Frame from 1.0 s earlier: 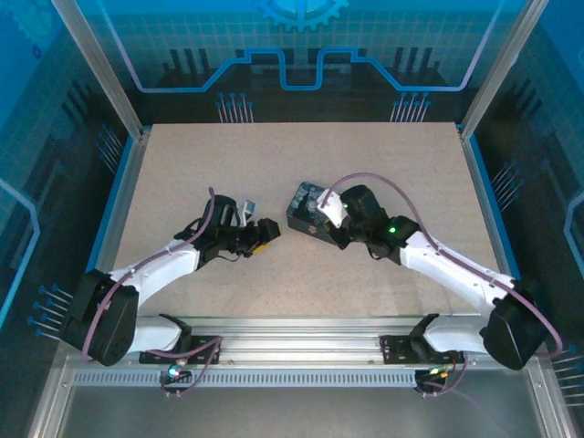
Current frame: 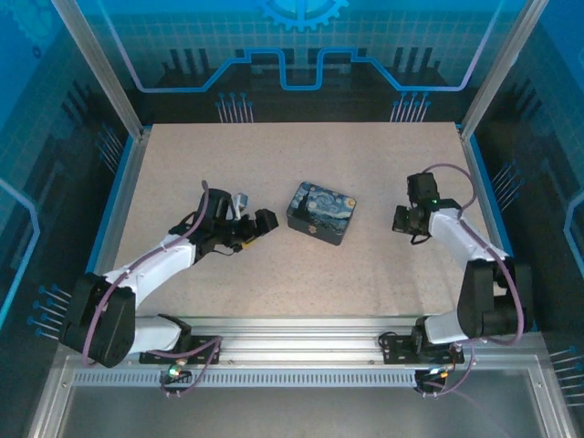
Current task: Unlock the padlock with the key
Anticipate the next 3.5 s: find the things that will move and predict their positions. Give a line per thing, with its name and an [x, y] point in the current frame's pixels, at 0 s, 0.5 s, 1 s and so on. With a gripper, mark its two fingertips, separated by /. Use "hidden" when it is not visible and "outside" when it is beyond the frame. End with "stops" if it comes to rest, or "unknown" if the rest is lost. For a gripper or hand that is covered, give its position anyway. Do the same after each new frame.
robot's left gripper: [256, 237]/[277, 224] [254, 237]/[274, 223] [253, 239]/[274, 225] [246, 233]/[268, 220] [199, 207]/[231, 200] [176, 214]/[207, 206] [186, 210]/[217, 208] [186, 206]/[217, 205]
robot's right gripper: [406, 225]/[406, 225] [401, 231]/[402, 231] [396, 223]/[403, 226] [396, 208]/[428, 218] [414, 222]/[448, 233] [406, 209]/[440, 214] [384, 209]/[416, 207] [378, 205]/[409, 201]

